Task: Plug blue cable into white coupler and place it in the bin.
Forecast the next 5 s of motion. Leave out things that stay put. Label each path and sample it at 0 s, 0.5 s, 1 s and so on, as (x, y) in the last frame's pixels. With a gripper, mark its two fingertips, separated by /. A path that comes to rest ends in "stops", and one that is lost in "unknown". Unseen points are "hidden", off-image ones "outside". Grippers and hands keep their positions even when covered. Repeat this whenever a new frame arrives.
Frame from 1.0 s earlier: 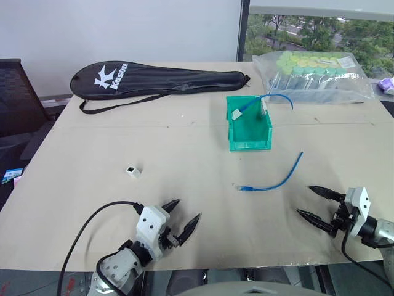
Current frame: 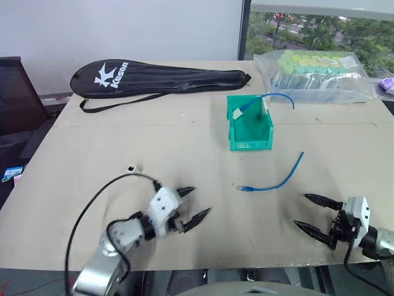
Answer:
blue network cable: (278, 182) (278, 182) (278, 182) (279, 179) (286, 166) (288, 166) (287, 165) (290, 153) (290, 137) (284, 135) (282, 134)
white network coupler: (132, 172) (132, 172) (132, 172) (132, 172) (132, 172) (132, 172) (132, 172) (132, 172) (132, 172) (132, 172) (145, 171)
left gripper: (196, 188)/(211, 208) (225, 175)/(233, 198) (240, 181)/(243, 194) (249, 186)/(251, 190) (263, 176)/(265, 179) (264, 176)/(266, 179) (261, 175)/(264, 180) (223, 177)/(235, 186) (152, 181)/(177, 186) (119, 171)/(145, 171) (141, 163)/(158, 165)
right gripper: (303, 194)/(293, 221) (295, 190)/(285, 220) (294, 191)/(284, 221) (290, 191)/(281, 215) (275, 179)/(271, 190) (275, 173)/(271, 178) (274, 168)/(271, 170) (275, 156)/(272, 158) (274, 141)/(271, 144) (268, 139)/(266, 142) (264, 139)/(262, 142)

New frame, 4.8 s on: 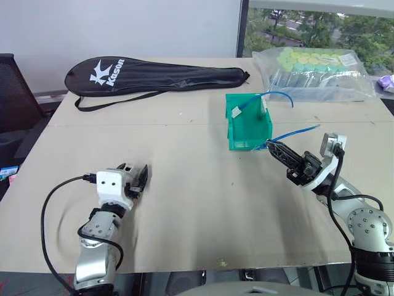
blue network cable: (284, 136) (278, 131) (267, 131) (265, 135) (268, 136) (260, 135) (262, 135) (248, 132) (251, 134) (254, 137) (256, 121)
white network coupler: (132, 172) (165, 169) (214, 173) (238, 176) (237, 176) (237, 176) (237, 176) (237, 177) (237, 177) (235, 177) (234, 160)
left gripper: (126, 163)/(147, 164) (165, 164)/(175, 167) (219, 170)/(222, 177) (243, 173)/(246, 183) (241, 173)/(245, 183) (241, 173)/(244, 184) (241, 173)/(244, 184) (242, 174)/(245, 184) (242, 174)/(245, 184) (239, 174)/(242, 185) (229, 161)/(235, 172)
right gripper: (268, 140)/(266, 142) (258, 138)/(255, 141) (242, 149)/(240, 154) (238, 162)/(236, 167) (241, 164)/(240, 170) (237, 169)/(236, 175) (238, 171)/(238, 176) (235, 168)/(234, 173) (236, 167)/(235, 172) (235, 168)/(235, 173) (236, 151)/(235, 156)

